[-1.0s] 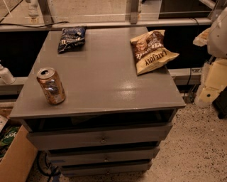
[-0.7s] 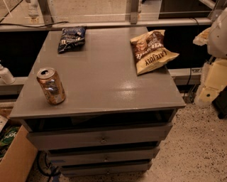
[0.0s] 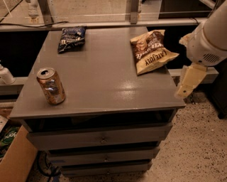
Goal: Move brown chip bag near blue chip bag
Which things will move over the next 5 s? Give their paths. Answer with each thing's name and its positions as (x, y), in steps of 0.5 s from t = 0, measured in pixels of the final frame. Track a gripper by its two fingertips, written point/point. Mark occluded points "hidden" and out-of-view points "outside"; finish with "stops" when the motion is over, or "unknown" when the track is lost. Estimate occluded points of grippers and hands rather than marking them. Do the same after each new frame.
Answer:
brown chip bag: (151, 51) (151, 51) (151, 51) (151, 51) (150, 50) (148, 48) (146, 46) (138, 44) (118, 40) (106, 42) (96, 44)
blue chip bag: (72, 39) (72, 39) (72, 39) (72, 39) (72, 39) (72, 39) (72, 39) (72, 39) (72, 39) (71, 39) (67, 37)
robot gripper: (179, 96)/(180, 42) (165, 87)/(170, 37) (156, 80)/(164, 35) (154, 74)/(162, 37) (152, 66)/(158, 42) (150, 59)/(154, 41) (147, 52)/(151, 40) (139, 46)/(142, 37) (120, 39)/(123, 31) (107, 43)/(110, 34) (96, 48)/(99, 39)

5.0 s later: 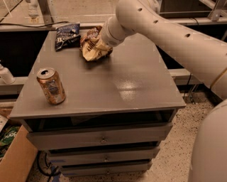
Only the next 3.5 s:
brown chip bag: (96, 44) (91, 44) stops
blue chip bag: (67, 37) (64, 35) stops
robot gripper: (96, 48)/(99, 39) (91, 50)/(94, 40) (89, 51)/(92, 41) (90, 55)/(92, 35) (95, 59)/(98, 25) (103, 60)/(109, 17) (121, 58)/(128, 17) (133, 57)/(141, 16)

